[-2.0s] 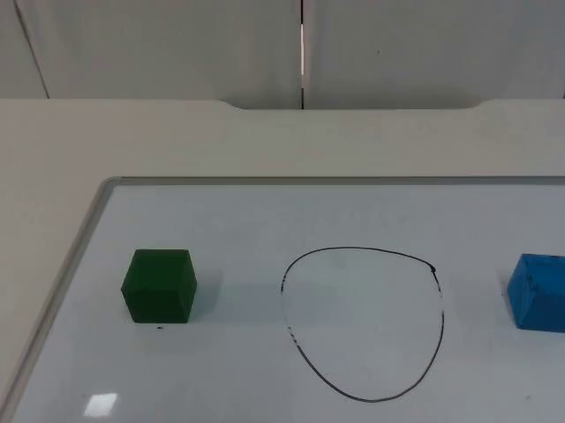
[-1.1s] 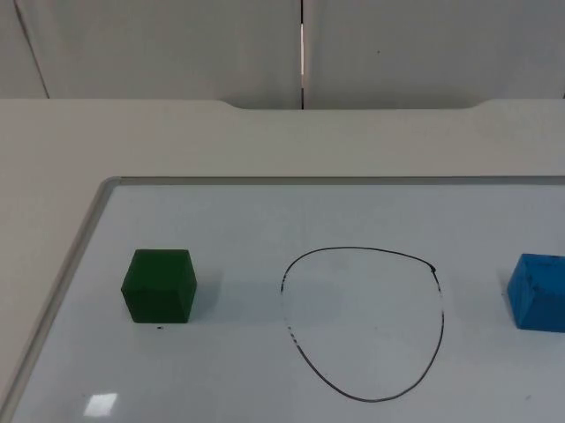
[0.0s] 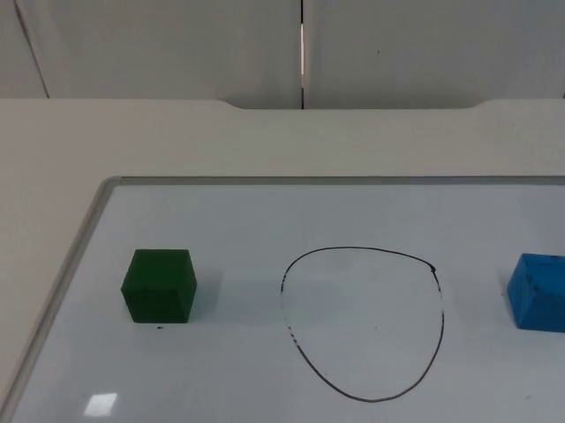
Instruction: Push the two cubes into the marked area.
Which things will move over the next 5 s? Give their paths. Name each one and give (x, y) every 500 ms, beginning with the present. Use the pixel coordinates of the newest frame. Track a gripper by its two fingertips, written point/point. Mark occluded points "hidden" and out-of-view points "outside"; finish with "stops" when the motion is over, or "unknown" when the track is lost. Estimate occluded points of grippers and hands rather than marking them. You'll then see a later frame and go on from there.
green cube: (160, 286) (160, 286) (160, 286) (160, 286) (160, 286) (160, 286) (160, 286) (160, 286) (160, 286) (173, 286) (187, 286)
left gripper: outside outside outside outside outside (92, 264)/(48, 287) (124, 263)/(78, 283) (144, 266)/(99, 286) (169, 271)/(123, 289) (184, 273)/(138, 290) (198, 275)/(153, 291)

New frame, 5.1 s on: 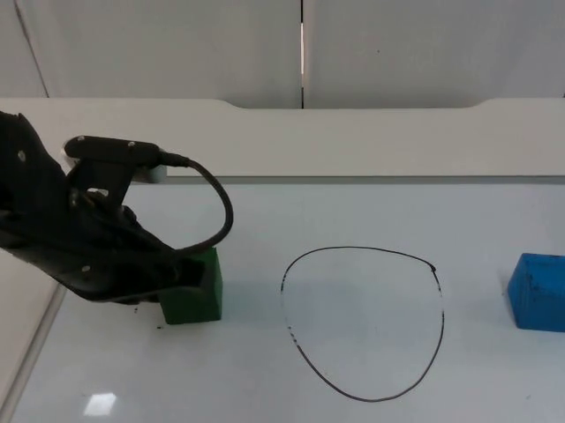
green cube: (190, 286) (200, 286) (212, 286) (226, 288) (239, 290) (249, 291) (259, 292) (271, 294) (281, 294) (291, 294) (304, 295)
left gripper: (200, 276)/(156, 292) (211, 277)/(167, 292) (223, 279)/(178, 292) (237, 283)/(191, 295) (251, 287)/(205, 297) (261, 289)/(215, 298) (270, 300)/(226, 306) (282, 313)/(239, 316) (294, 307)/(250, 311) (305, 302)/(260, 307) (319, 299)/(273, 305)

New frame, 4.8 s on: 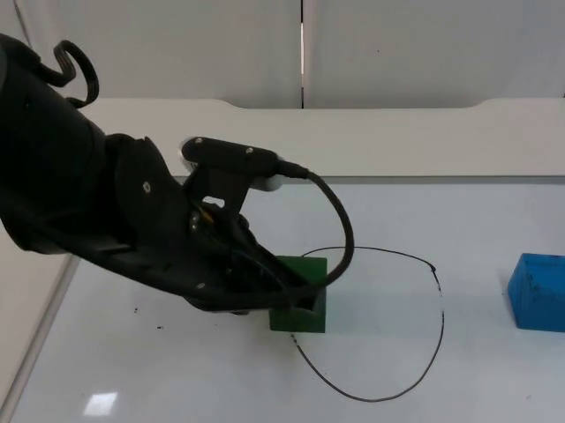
green cube: (298, 294) (313, 295) (327, 297) (335, 298) stops
left gripper: (313, 299)/(267, 305) (328, 300)/(282, 306) (344, 303)/(296, 308) (337, 295)/(288, 299) (298, 264)/(250, 270) (258, 233)/(211, 241) outside outside outside outside outside

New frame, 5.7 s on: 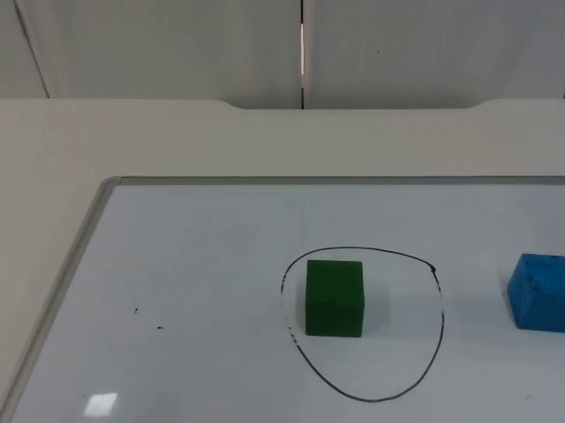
blue cube: (547, 293) (547, 293) (547, 293) (547, 293) (547, 293) (547, 293) (546, 293) (537, 293) (528, 293) (505, 296) (488, 299)
right gripper: outside outside outside outside outside outside (539, 247)/(563, 289) (520, 247)/(563, 290) (510, 246)/(560, 288) (488, 255)/(538, 296) (470, 258)/(520, 299)

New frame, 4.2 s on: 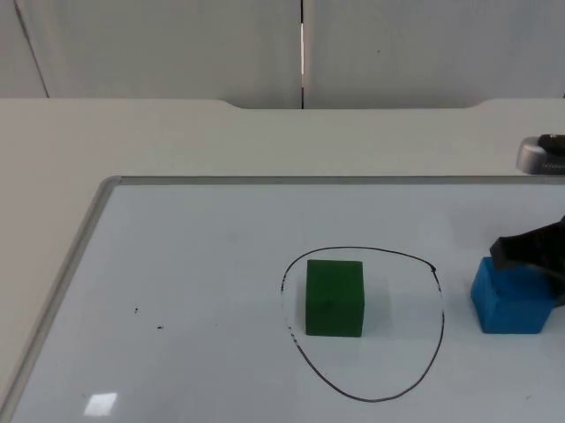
blue cube: (512, 295) (501, 297) (479, 300) (474, 300) (458, 301) (439, 302) (427, 303) (415, 304) (400, 305) stops
right gripper: (495, 254)/(545, 294) (483, 256)/(533, 297) (461, 259)/(512, 300) (456, 255)/(508, 296) (442, 251)/(493, 292) (425, 248)/(474, 289) (414, 245)/(462, 288) (403, 243)/(450, 287) (388, 244)/(432, 286) (462, 167)/(492, 209) (519, 109)/(539, 152)

